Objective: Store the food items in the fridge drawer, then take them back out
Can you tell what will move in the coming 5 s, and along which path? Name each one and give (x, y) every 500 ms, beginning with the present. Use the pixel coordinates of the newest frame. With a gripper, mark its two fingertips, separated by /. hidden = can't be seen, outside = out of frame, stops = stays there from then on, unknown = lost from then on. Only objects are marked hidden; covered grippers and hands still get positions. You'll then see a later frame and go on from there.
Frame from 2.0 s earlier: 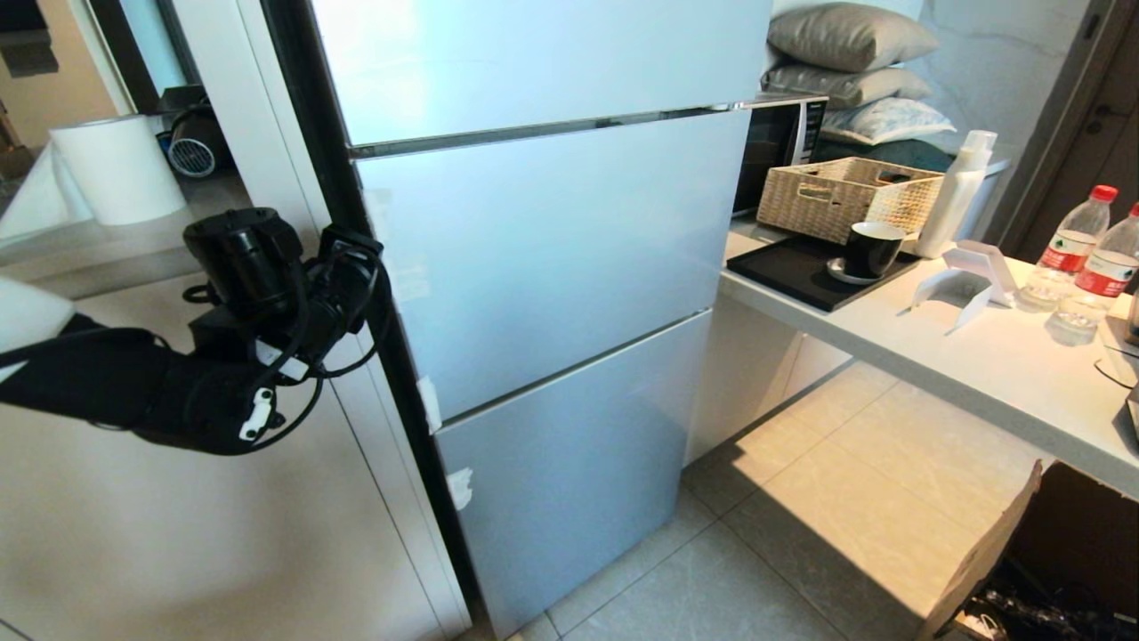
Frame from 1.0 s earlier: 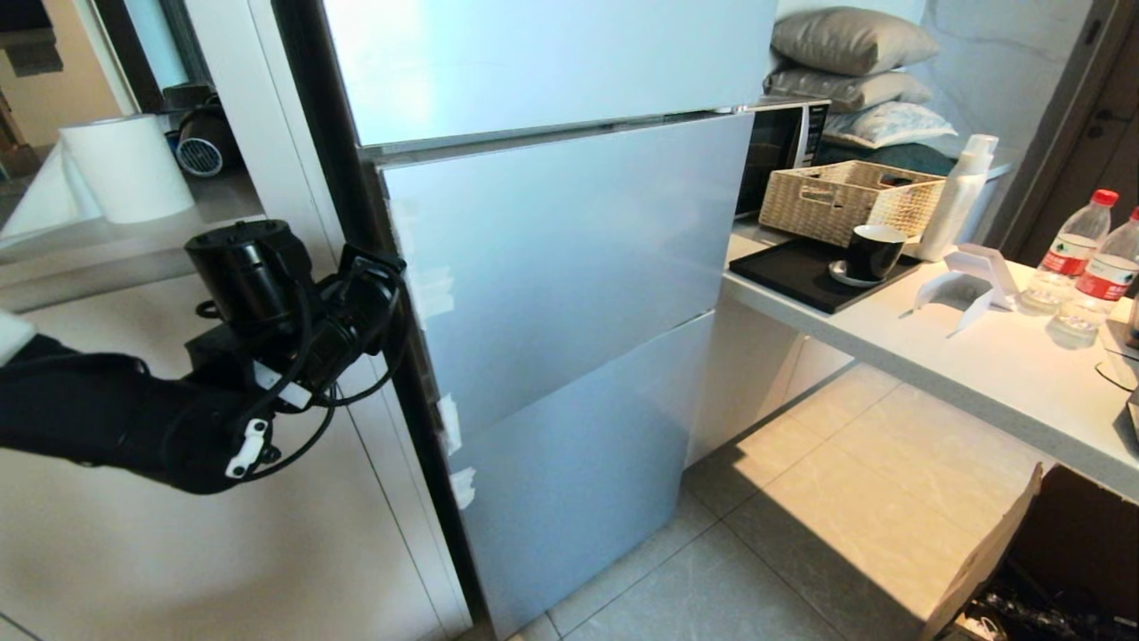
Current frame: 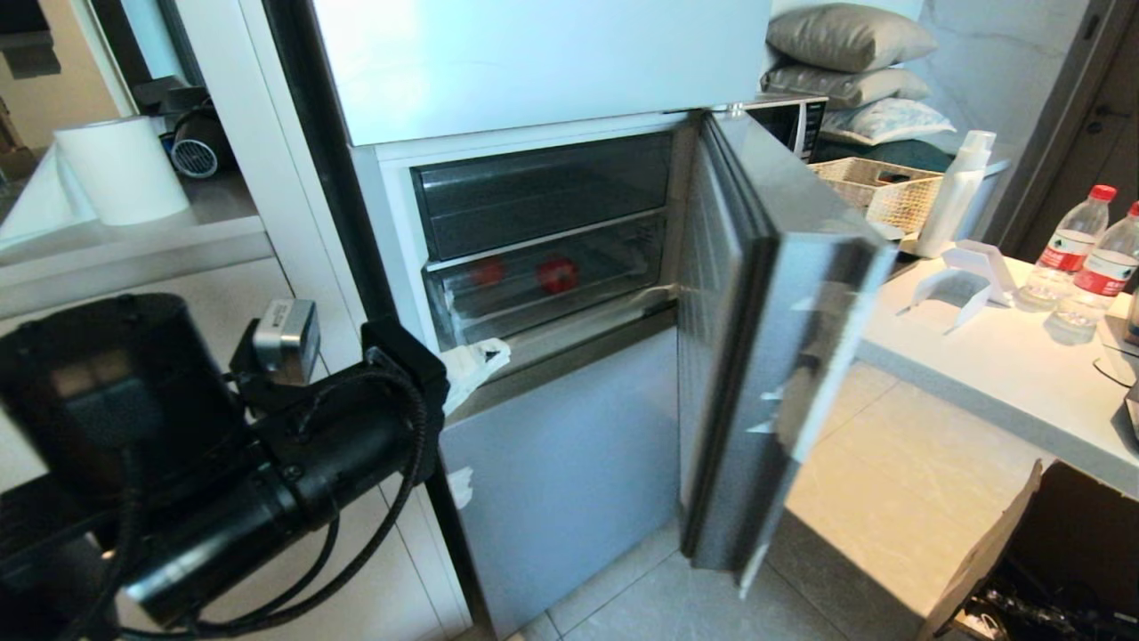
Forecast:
silver fridge door: (769, 331) (890, 300) (922, 283) (915, 295) (911, 306) (906, 312) (908, 309) (914, 301) (917, 293) stops
robot's left gripper: (482, 333)/(483, 330) (351, 305)/(354, 303) (18, 404)/(24, 403) outside outside outside stops
robot's right gripper: outside outside outside outside outside (1105, 293)/(1107, 294) (1046, 282)/(1049, 283) outside (1039, 219)/(1041, 219) (1039, 425)/(1041, 425) outside

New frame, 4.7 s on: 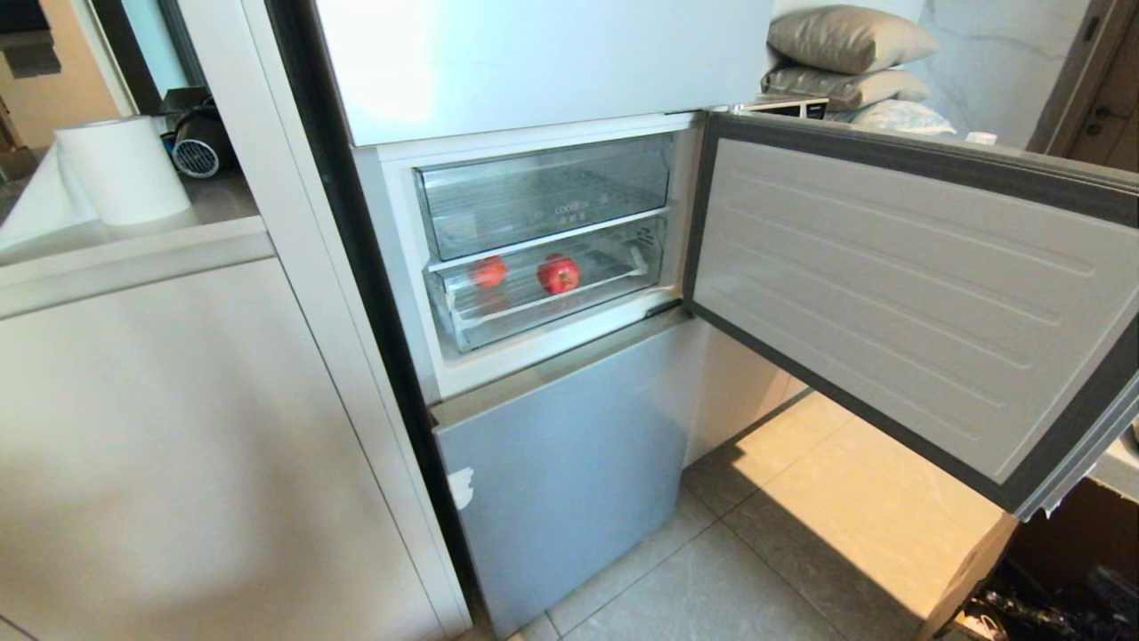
silver fridge door: (918, 290) (918, 290) (918, 290) (1006, 304) (1083, 325) (1112, 338) stops
clear plastic drawer: (548, 281) (548, 281) (548, 281) (656, 283) (794, 293) (875, 303) stops
orange tangerine: (488, 272) (488, 272) (488, 272) (586, 270) (707, 274) (775, 280) stops
red apple: (559, 274) (559, 274) (559, 274) (658, 278) (786, 290) (860, 301) stops
robot's right gripper: (1079, 544)/(1082, 544) outside outside outside outside outside (1111, 441)/(1118, 440) (841, 328)/(890, 328) (745, 298)/(804, 298) (715, 289)/(778, 290) (709, 277)/(772, 280)

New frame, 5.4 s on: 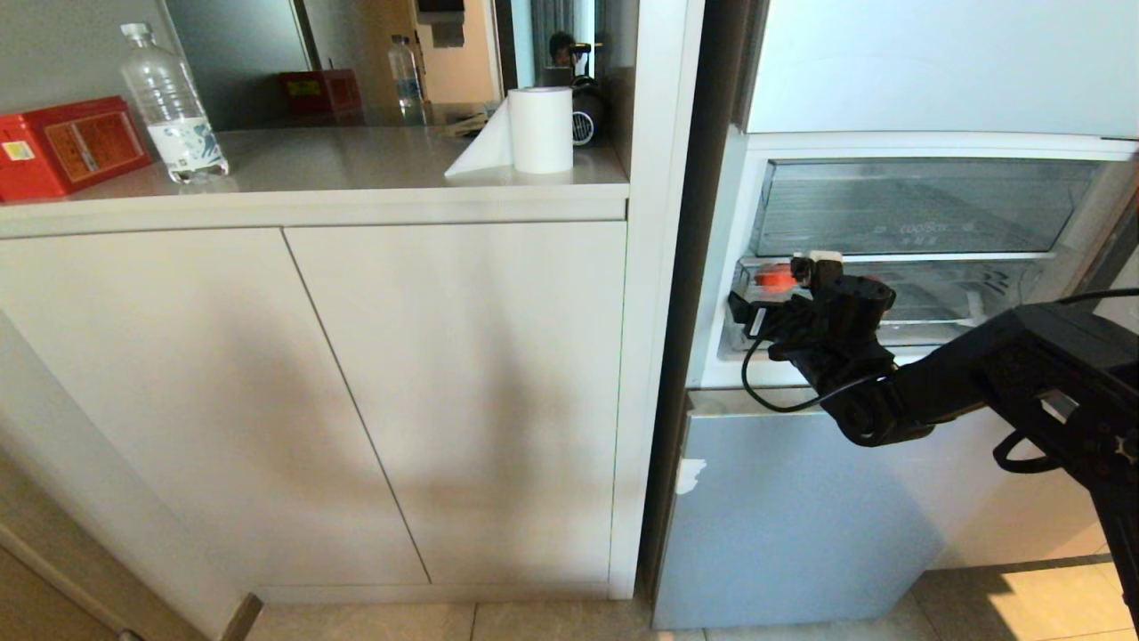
clear plastic drawer: (876, 303) (879, 303) (885, 306) (898, 316) (916, 332) (928, 346) (929, 347) (929, 347) (929, 347) (930, 349) (937, 356)
orange tangerine: (776, 280) (776, 280) (779, 283) (791, 295) (811, 313) (825, 327) (826, 328) (826, 328) (826, 328) (827, 329) (836, 338)
red apple: (861, 301) (864, 300) (869, 302) (889, 319) (919, 345) (941, 365) (943, 367) (943, 367) (943, 367) (945, 369) (957, 380)
robot's right gripper: (706, 269)/(769, 272) (712, 268)/(738, 269) (719, 268)/(721, 268) (735, 285)/(737, 285) (751, 327)/(753, 327) (760, 341)/(767, 340) (751, 356)/(803, 353) (812, 339)/(870, 338) (885, 251)/(887, 252) (849, 300)/(851, 300) (865, 335)/(867, 335)

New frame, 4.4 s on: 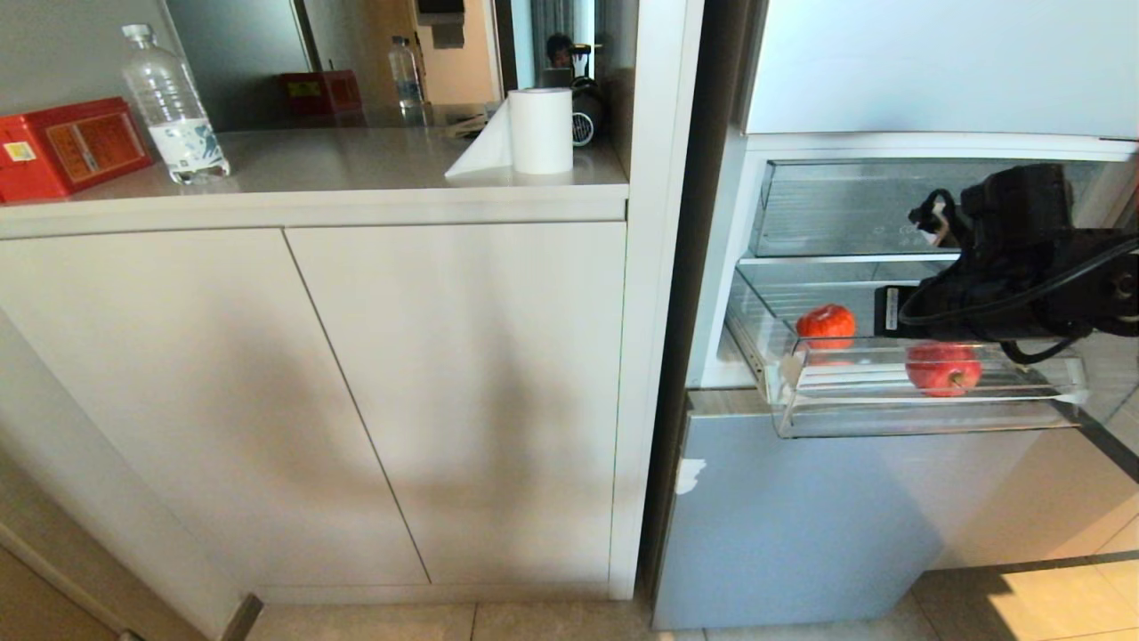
clear plastic drawer: (929, 347) (936, 355) (943, 362) stops
orange tangerine: (826, 328) (834, 336) (842, 344) (849, 351) (849, 351) (849, 351) (849, 351) (846, 350) (899, 336) (979, 317) hidden
red apple: (943, 367) (955, 378) (966, 388) (976, 397) stops
robot's right gripper: (852, 293)/(853, 293) (860, 330)/(862, 330) (873, 339)/(874, 339) (852, 306)/(871, 307) (818, 306)/(872, 310) (793, 311)/(857, 316) (782, 320)/(849, 325) (790, 324)/(837, 327) (808, 284)/(858, 288) (881, 268)/(946, 274) (1109, 433)/outside

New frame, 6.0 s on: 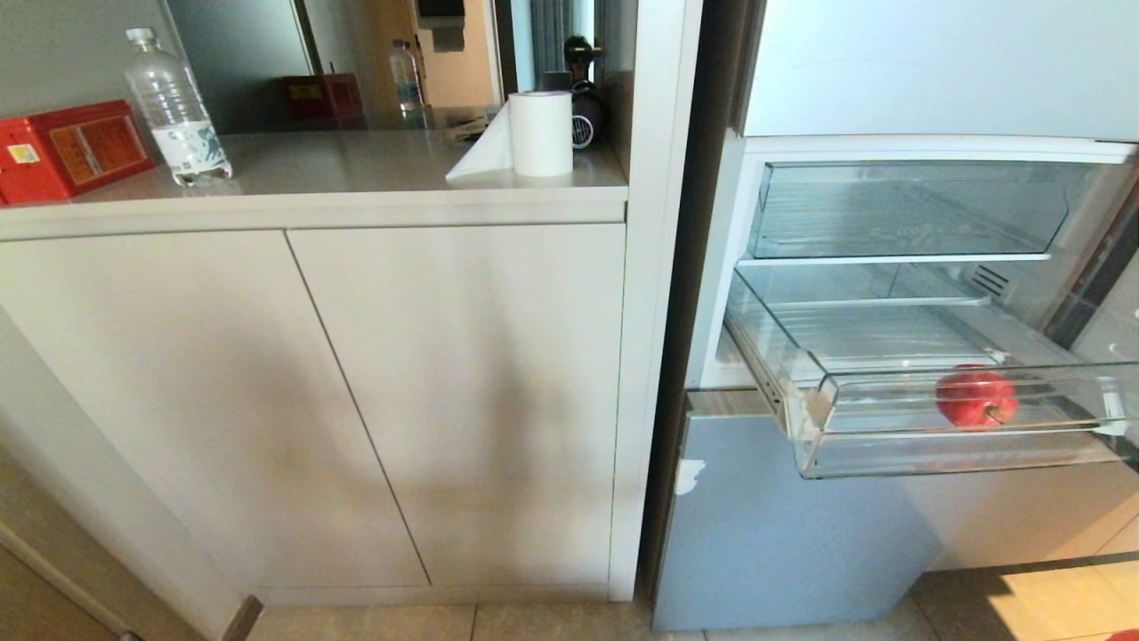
silver fridge door: (1112, 338) (1112, 338) (1107, 332) (1079, 314) (984, 288) (907, 277) stops
clear plastic drawer: (949, 369) (949, 369) (931, 365) (860, 352) (684, 332) (575, 328) stops
red apple: (975, 397) (975, 397) (960, 392) (892, 374) (725, 343) (625, 333) stops

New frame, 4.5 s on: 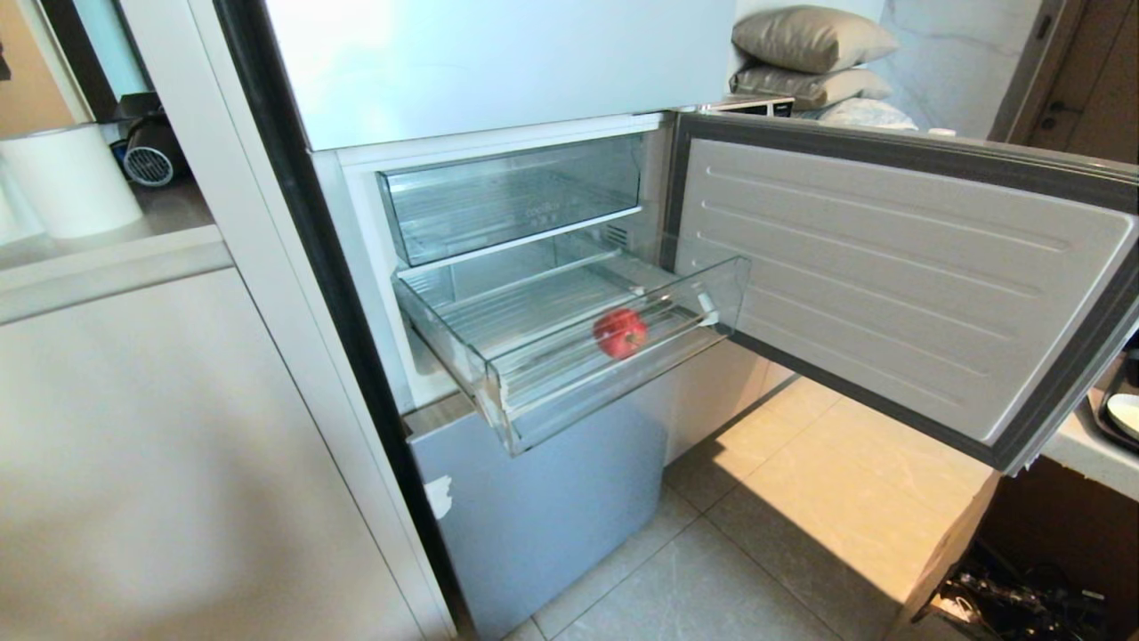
silver fridge door: (900, 276) (900, 276) (900, 276) (900, 276) (900, 276) (900, 276) (900, 276) (900, 276) (916, 279) (974, 288) (1032, 298)
clear plastic drawer: (568, 329) (568, 329) (568, 329) (568, 329) (568, 329) (568, 329) (568, 329) (568, 329) (589, 330) (668, 334) (747, 338)
red apple: (619, 333) (619, 333) (619, 333) (619, 333) (619, 333) (619, 333) (619, 333) (619, 333) (639, 335) (711, 342) (784, 350)

